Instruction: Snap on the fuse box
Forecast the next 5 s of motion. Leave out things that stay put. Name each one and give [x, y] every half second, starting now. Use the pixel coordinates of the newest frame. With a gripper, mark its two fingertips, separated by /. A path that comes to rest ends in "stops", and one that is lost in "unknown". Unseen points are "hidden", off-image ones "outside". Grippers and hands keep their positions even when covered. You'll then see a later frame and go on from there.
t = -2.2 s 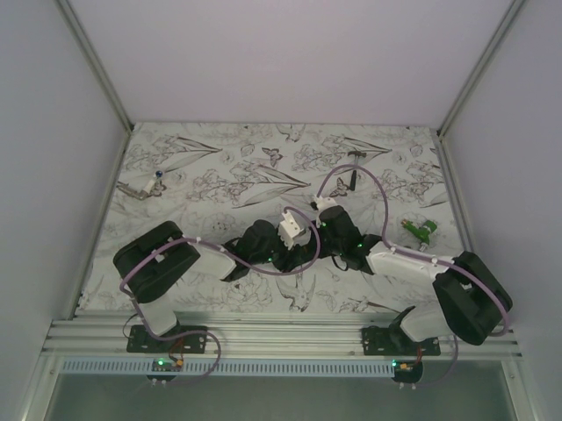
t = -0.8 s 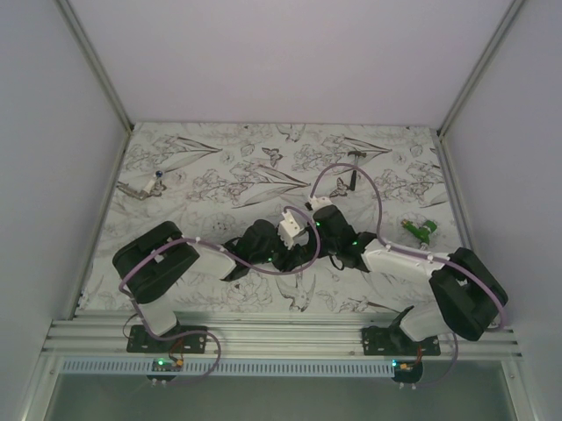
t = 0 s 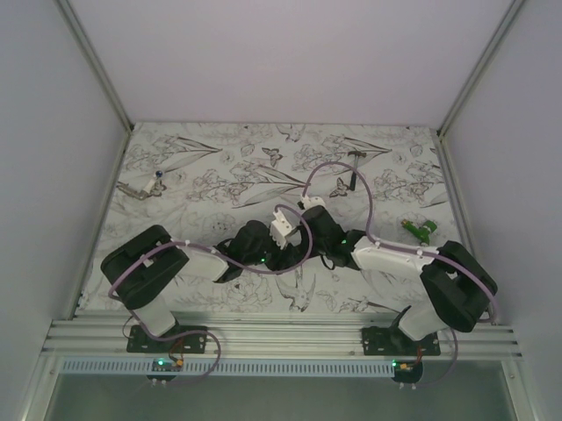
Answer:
black fuse box: [293, 257] [292, 257] [289, 261] [286, 265] stops
robot's left gripper: [287, 251]/[296, 262] [287, 251]/[295, 261] [285, 252]/[295, 265] [280, 253]/[293, 271] [266, 251]/[285, 268] [256, 261]/[270, 261] [272, 259]/[278, 258] [271, 264]/[276, 262] [268, 265]/[275, 262] [266, 268]/[274, 264] [263, 269]/[271, 265]
robot's right gripper: [302, 246]/[302, 246] [301, 245]/[301, 245] [303, 247]/[306, 247] [298, 252]/[298, 252] [294, 254]/[294, 254] [294, 252]/[294, 252] [295, 253]/[295, 253] [294, 252]/[294, 252] [293, 255]/[293, 255] stops

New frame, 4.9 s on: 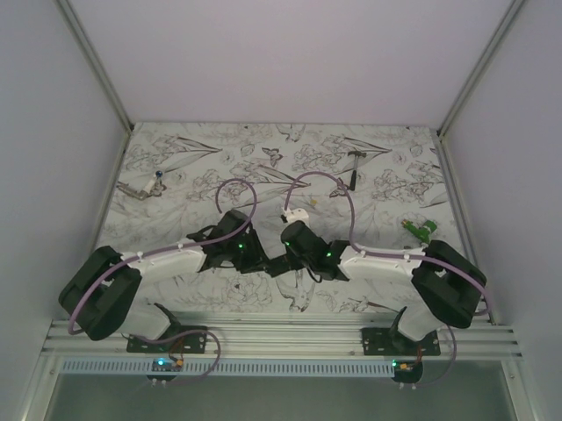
robot's right gripper: [290, 257]/[290, 256] [291, 262]/[302, 258] [294, 251]/[296, 250] [295, 261]/[297, 261] [295, 263]/[295, 263] [295, 263]/[295, 263] [297, 264]/[297, 264] [312, 275]/[312, 275] [304, 257]/[307, 256] [294, 261]/[297, 261] [294, 266]/[295, 266]

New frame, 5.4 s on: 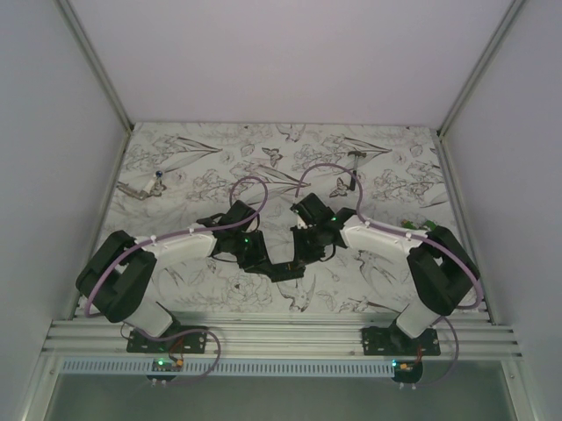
small yellow fuse: hidden hidden hidden [313, 202] hidden hidden hidden [313, 202] [311, 205] [304, 213] [297, 220]
robot's left gripper: [267, 272]/[273, 270] [268, 272]/[273, 270] [267, 273]/[272, 271] [263, 273]/[268, 271] [248, 266]/[261, 261] [235, 261]/[257, 252] [233, 261]/[258, 252] [233, 262]/[258, 253] [234, 262]/[258, 253] [256, 246]/[273, 240] [280, 228]/[289, 226]
robot's right gripper: [295, 266]/[295, 266] [296, 268]/[296, 268] [295, 269]/[295, 269] [290, 267]/[290, 267] [281, 247]/[291, 243] [305, 205]/[318, 202] [308, 197]/[318, 196] [310, 200]/[318, 200] [310, 204]/[315, 204] [300, 208]/[304, 208] [295, 216]/[299, 217]

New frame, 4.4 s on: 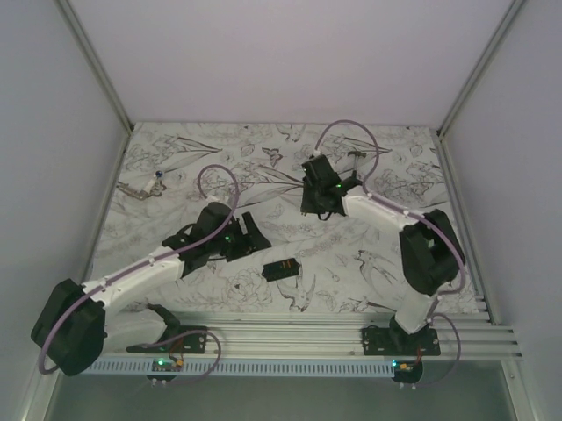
small yellow fuse: [305, 212] [298, 219] [293, 224] [290, 225] [283, 227] [281, 228] [283, 231] [284, 232] [287, 236] hidden hidden
robot's left gripper: [251, 251]/[270, 243] [276, 230]/[286, 228] [289, 227]/[293, 226] [292, 228]/[292, 228] [282, 230]/[282, 230] [281, 231]/[281, 232] [284, 234]/[284, 234] [285, 233]/[285, 234] [266, 247]/[275, 249] [250, 264]/[267, 261] [254, 269]/[269, 265]
robot's right gripper: [302, 209]/[307, 209] [295, 213]/[299, 214] [292, 221]/[295, 222] [290, 222]/[296, 224] [290, 216]/[295, 213] [285, 228]/[286, 223] [283, 228]/[283, 225] [283, 229]/[283, 229] [292, 233]/[292, 233] [301, 250]/[302, 250] [299, 256]/[299, 256]

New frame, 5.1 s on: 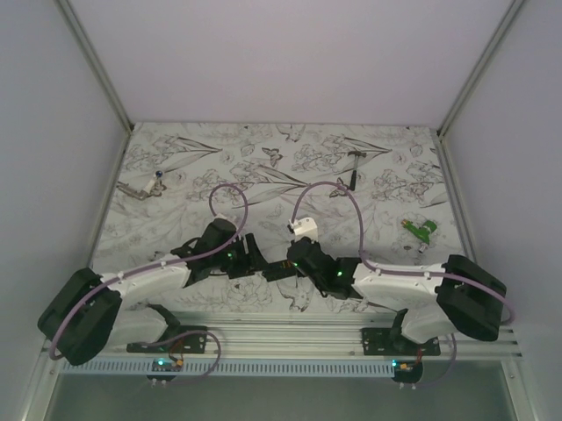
robot's right gripper: [297, 255]/[297, 255] [292, 256]/[292, 256] [293, 257]/[293, 257] [291, 258]/[292, 258] [288, 260]/[293, 258] [286, 258]/[292, 255] [293, 253]/[295, 253] [294, 258]/[295, 257] stops

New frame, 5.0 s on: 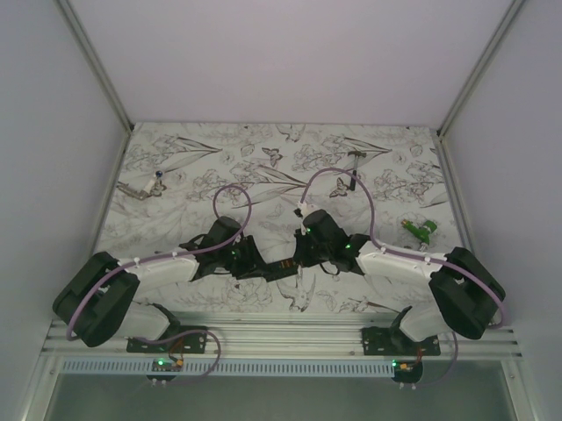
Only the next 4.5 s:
small yellow fuse: [296, 264] [295, 264] [293, 265] [293, 265] [283, 254] [276, 246] stops
robot's left gripper: [261, 274]/[269, 270] [261, 274]/[269, 270] [261, 274]/[269, 270] [261, 273]/[268, 269] [261, 272]/[268, 269] [260, 272]/[267, 269] [245, 259]/[259, 252] [233, 262]/[250, 253] stops
robot's right gripper: [294, 258]/[294, 258] [291, 260]/[291, 260] [293, 261]/[293, 261] [293, 261]/[293, 261] [296, 262]/[296, 262] [314, 277]/[314, 277] [281, 243]/[290, 239] [272, 243]/[280, 239] [272, 246]/[278, 243] [276, 245]/[278, 244]

